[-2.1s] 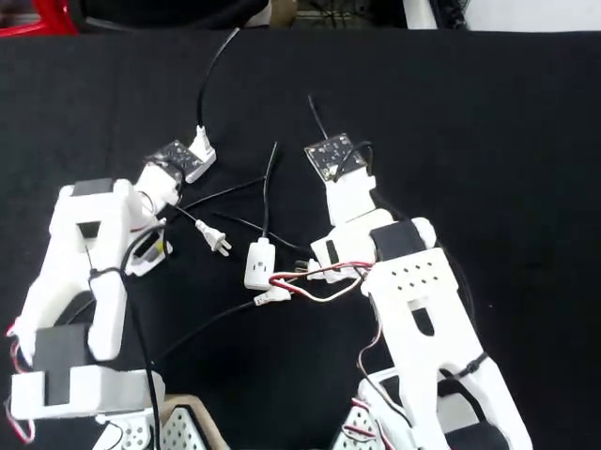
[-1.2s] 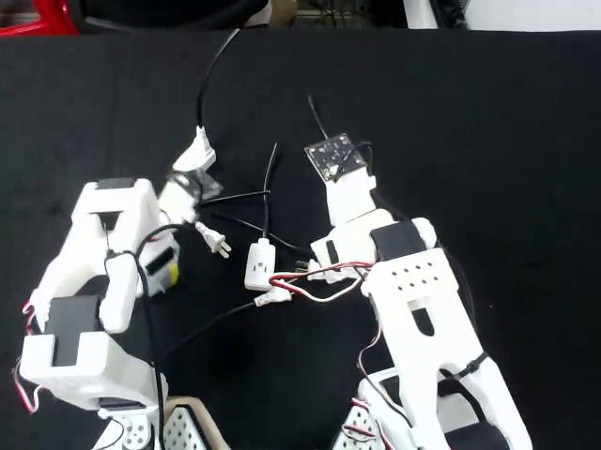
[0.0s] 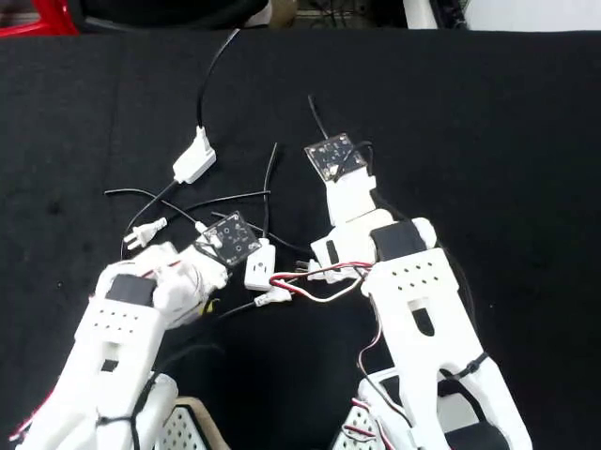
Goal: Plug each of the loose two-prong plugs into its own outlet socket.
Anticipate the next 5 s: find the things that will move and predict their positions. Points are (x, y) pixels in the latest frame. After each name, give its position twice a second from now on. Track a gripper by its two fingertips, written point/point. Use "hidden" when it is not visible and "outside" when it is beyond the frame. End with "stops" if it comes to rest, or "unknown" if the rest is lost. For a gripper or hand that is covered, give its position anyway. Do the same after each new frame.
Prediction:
white two-prong plug with black cord: (201, 143) (201, 143) (201, 143) (201, 143) hidden (201, 143) (201, 143) (201, 143) (206, 138) (215, 131) (221, 130)
left gripper: (207, 305)/(174, 278) (176, 283)/(140, 269) (150, 276)/(113, 272) (141, 289)/(105, 286) (143, 294)/(108, 289) (144, 296)/(110, 290) (146, 296)/(111, 291) (146, 296)/(112, 291) (147, 295)/(112, 290) (156, 291)/(121, 285) (174, 286)/(139, 276)
right gripper: (327, 238)/(342, 232) (306, 248)/(323, 238) (269, 244)/(289, 230) (222, 231)/(246, 212) (206, 236)/(230, 216) (205, 243)/(226, 225) (207, 245)/(223, 232) (208, 243)/(218, 234) (208, 229)/(218, 220) (215, 214)/(226, 205) (228, 224)/(240, 214)

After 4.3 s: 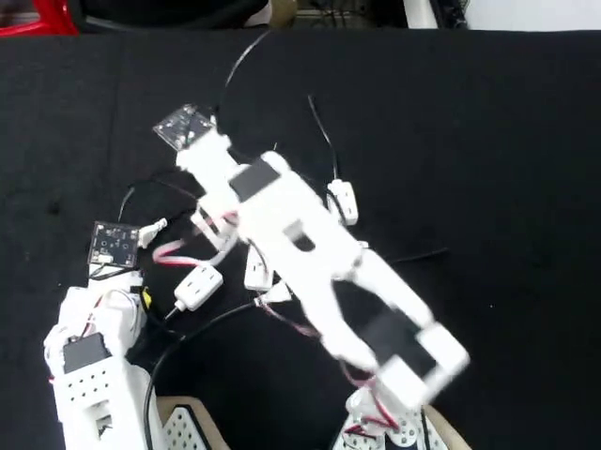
white two-prong plug with black cord: (213, 131) (219, 130) (224, 129) stops
white two-prong plug with black cord: hidden hidden hidden (258, 223) (258, 215) (244, 230) (244, 241) (248, 253) (247, 257) (245, 259) hidden
white outlet socket with black cord: (198, 287) (204, 285) (210, 284) stops
left gripper: (148, 293)/(114, 289) (166, 288)/(132, 280) (184, 283)/(150, 271) (201, 250)/(159, 242) (235, 244)/(194, 231) (247, 262)/(214, 237) (238, 251)/(203, 233) (236, 241)/(195, 229) (200, 249)/(158, 242) (161, 260)/(119, 257) (131, 270)/(91, 271)
right gripper: (210, 210)/(221, 201) (223, 220)/(235, 210) (235, 229)/(249, 220) (245, 224)/(262, 214) (244, 215)/(263, 208) (230, 230)/(246, 219) (229, 240)/(248, 232) (230, 249)/(253, 243) (227, 253)/(249, 246) (224, 260)/(243, 252) (222, 276)/(235, 264)

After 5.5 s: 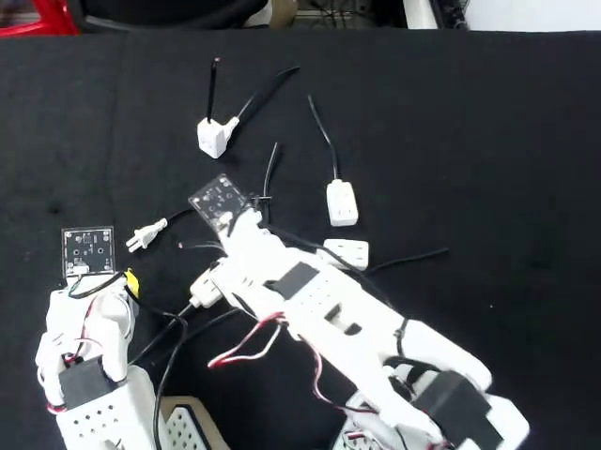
white outlet socket with black cord: (211, 138) (211, 138) (211, 138) (211, 138) (211, 138) (211, 138) (211, 138) (211, 138) (211, 138) (201, 131) (186, 120)
white two-prong plug with black cord: (227, 128) (227, 128) (227, 128) (227, 128) (227, 128) (227, 128) (227, 128) (227, 128) (227, 128) (220, 123) (209, 115)
white two-prong plug with black cord: hidden hidden hidden (221, 277) (224, 277) (236, 286) (244, 293) (231, 264) (218, 194) (213, 162) (202, 157)
white outlet socket with black cord: (212, 283) (215, 288) (215, 288) (215, 288) (216, 289) (218, 290) (218, 287) (215, 284) hidden hidden (174, 157)
left gripper: (131, 270)/(91, 271) (131, 272)/(92, 273) (131, 272)/(92, 273) (140, 271)/(101, 271) (180, 284)/(144, 275) (214, 300)/(186, 284) (223, 301)/(203, 286) (211, 272)/(191, 256) (196, 201)/(177, 187) (193, 172)/(173, 158) (188, 172)/(166, 157)
right gripper: (221, 278)/(233, 266) (217, 283)/(229, 272) (216, 286)/(236, 269) (263, 270)/(286, 255) (337, 245)/(362, 238) (366, 236)/(392, 232) stops

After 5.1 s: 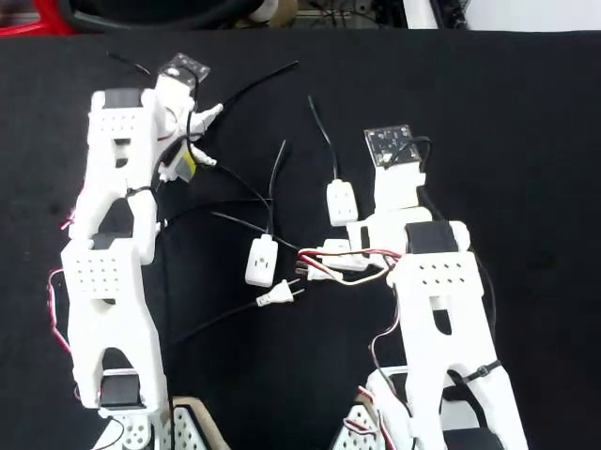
white outlet socket with black cord: (261, 262) (261, 262) (261, 262) (260, 262) (254, 264) (242, 270) (241, 274) (242, 274) (242, 272) (235, 270) hidden
left gripper: (189, 175)/(163, 157) (190, 204)/(159, 181) (229, 245)/(195, 229) (281, 269)/(241, 261) (268, 266)/(235, 262) (249, 276)/(225, 266) (231, 272)/(210, 265) (270, 270)/(230, 265) (265, 277)/(229, 270) (240, 277)/(216, 271) (222, 285)/(199, 274)
right gripper: (366, 235)/(393, 232) (374, 244)/(399, 238) (412, 253)/(433, 250) (412, 264)/(432, 261) stops

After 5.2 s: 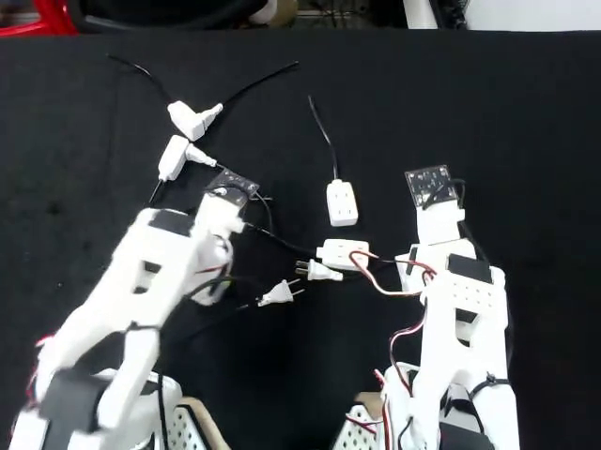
white outlet socket with black cord: hidden hidden hidden hidden (184, 274) (185, 258) (185, 258) (184, 258) (185, 257) (185, 256) (190, 259)
left gripper: (214, 289)/(193, 275) (144, 317)/(140, 293) (163, 306)/(161, 282) (182, 316)/(166, 280) (195, 293)/(160, 269) (199, 252)/(148, 247) (198, 233)/(154, 248) (193, 236)/(158, 252) (196, 241)/(161, 256) (200, 244)/(166, 260) (205, 254)/(174, 263)

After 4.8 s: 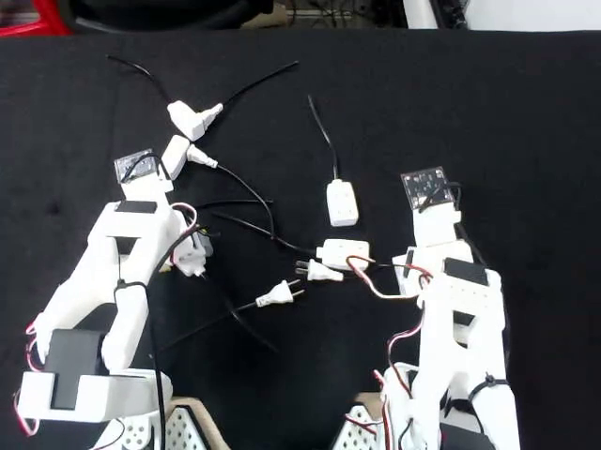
white outlet socket with black cord: (186, 255) (195, 265) (205, 275) (211, 278) stops
left gripper: (203, 247)/(168, 262) (209, 266)/(184, 263) (215, 285)/(199, 264) (205, 292)/(186, 267) (183, 290)/(154, 270) (162, 301)/(129, 287) (153, 297)/(118, 288) stops
right gripper: (408, 266)/(428, 262) (408, 266)/(428, 262) (408, 266)/(428, 262) (378, 278)/(395, 269) (327, 298)/(340, 281) (291, 316)/(294, 293) (281, 317)/(279, 292) (280, 309)/(278, 287) (279, 303)/(278, 287) (287, 293)/(288, 280) (301, 279)/(304, 266)

